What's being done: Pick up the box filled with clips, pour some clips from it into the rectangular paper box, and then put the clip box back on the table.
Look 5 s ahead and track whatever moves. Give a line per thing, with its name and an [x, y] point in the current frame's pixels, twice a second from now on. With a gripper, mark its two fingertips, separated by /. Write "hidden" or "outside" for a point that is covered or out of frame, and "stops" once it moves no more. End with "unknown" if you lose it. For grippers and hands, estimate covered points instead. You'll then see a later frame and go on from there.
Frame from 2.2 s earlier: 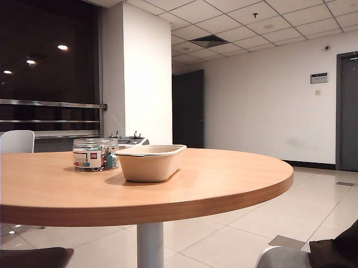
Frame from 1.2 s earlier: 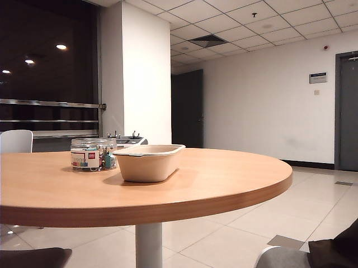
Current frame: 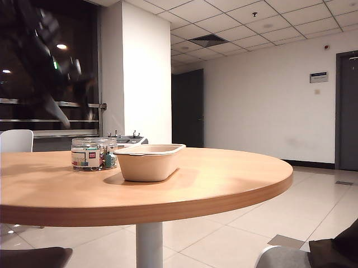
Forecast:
clear plastic jar of binder clips: [96, 155] [96, 155] [97, 155] [98, 155] [98, 155] [98, 155] [96, 156] [92, 156] [98, 150] [116, 122] [141, 103]
robot's left gripper: [70, 120]/[89, 115] [74, 158]/[96, 153] [77, 157]/[93, 154] [77, 158]/[92, 154] [72, 154]/[98, 147] [69, 149]/[93, 143] [71, 158]/[89, 154] [78, 157]/[83, 155] [83, 157]/[85, 157] [101, 125]/[101, 124] [143, 90]/[143, 90]

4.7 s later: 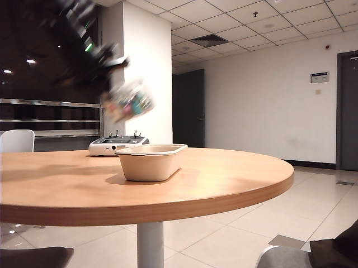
clear plastic jar of binder clips: [128, 102] [155, 105] [165, 108] [165, 118] [161, 114] [161, 89] [167, 107] [167, 108] [160, 121] [155, 116] [161, 124]
robot's left gripper: [114, 105]/[115, 105] [149, 85]/[149, 85] [150, 93]/[150, 93] [160, 100]/[161, 101] [160, 95]/[161, 95] [147, 73]/[148, 73] [152, 103]/[152, 104] [150, 106]/[151, 105] [151, 100]/[152, 101] [158, 88]/[158, 89] [167, 96]/[167, 96]

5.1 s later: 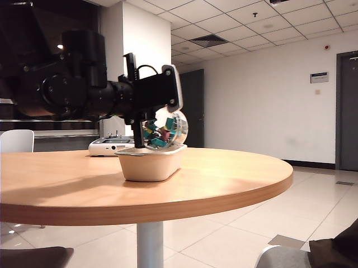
clear plastic jar of binder clips: [163, 127] [158, 85] [158, 90] [159, 94] [169, 111] [160, 108] [146, 111] [160, 103] [157, 110] [151, 107] [131, 103]
robot's left gripper: [167, 100]/[167, 101] [156, 54]/[157, 54] [158, 71]/[158, 72] [157, 68]/[158, 68] [156, 99]/[156, 99] [147, 90]/[147, 90] [153, 85]/[153, 85] [168, 78]/[168, 78] [161, 85]/[161, 86] [147, 96]/[147, 97] [141, 88]/[142, 89]

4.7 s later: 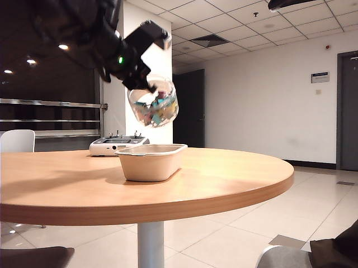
clear plastic jar of binder clips: [153, 101] [110, 104] [80, 115] [79, 142] [78, 162] stops
robot's left gripper: [147, 87]/[147, 87] [111, 90]/[112, 90] [66, 112]/[67, 112] [59, 147]/[62, 147] [63, 127]/[72, 126] [68, 47]/[69, 47] outside outside outside outside outside
robot's right gripper: [269, 9]/[269, 9] [268, 9]/[268, 9] [268, 9]/[268, 9] [268, 8]/[268, 8] [269, 4]/[269, 4] outside outside outside outside stops

